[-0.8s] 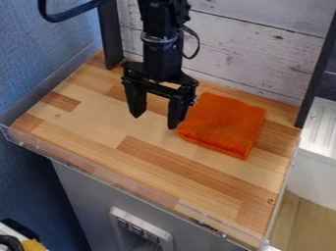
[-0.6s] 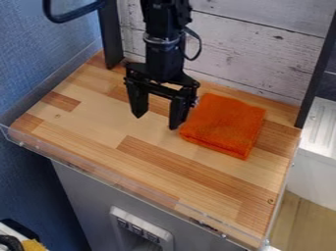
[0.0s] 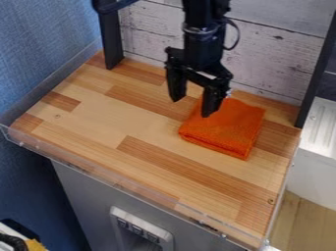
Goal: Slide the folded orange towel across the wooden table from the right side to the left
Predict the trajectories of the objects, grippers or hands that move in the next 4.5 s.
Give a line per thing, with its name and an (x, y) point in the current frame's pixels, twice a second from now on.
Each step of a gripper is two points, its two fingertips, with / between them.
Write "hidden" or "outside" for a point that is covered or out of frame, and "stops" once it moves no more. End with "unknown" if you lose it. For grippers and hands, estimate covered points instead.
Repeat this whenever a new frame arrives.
folded orange towel: (223, 125) (223, 125) (223, 125) (223, 125) (218, 126) (212, 127) (179, 130) (145, 133) (126, 135) (115, 137)
black robot gripper: (176, 101)/(206, 116) (203, 93)/(230, 111) (222, 106)/(235, 115) (228, 120)/(233, 123) (221, 128)/(226, 131) (212, 135)/(218, 138) (180, 140)/(186, 142) (148, 143)/(154, 145) (129, 144)/(135, 146) (118, 145)/(124, 147)

